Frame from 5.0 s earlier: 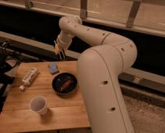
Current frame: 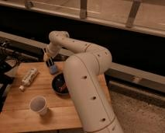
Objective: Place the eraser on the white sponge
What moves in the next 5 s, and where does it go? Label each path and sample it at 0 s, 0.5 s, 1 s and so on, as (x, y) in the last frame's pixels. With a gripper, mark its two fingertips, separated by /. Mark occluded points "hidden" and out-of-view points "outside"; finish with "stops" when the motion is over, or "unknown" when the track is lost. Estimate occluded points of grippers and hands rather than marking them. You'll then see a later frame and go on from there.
robot's right gripper: (47, 60)/(48, 59) (47, 61)/(48, 61) (46, 62)/(47, 62) (46, 63)/(46, 62) (49, 64)/(50, 64) (51, 65)/(54, 65) (47, 67)/(54, 64) (46, 67)/(53, 65) (47, 67)/(51, 66) (46, 68)/(50, 66) (47, 67)/(51, 65)

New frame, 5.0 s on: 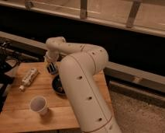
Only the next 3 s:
robot's right gripper: (47, 67)/(51, 65) (52, 64)/(56, 63) (50, 69)/(54, 67) (48, 69)/(55, 66) (48, 68)/(54, 66) (48, 68)/(53, 66) (47, 69)/(54, 67)

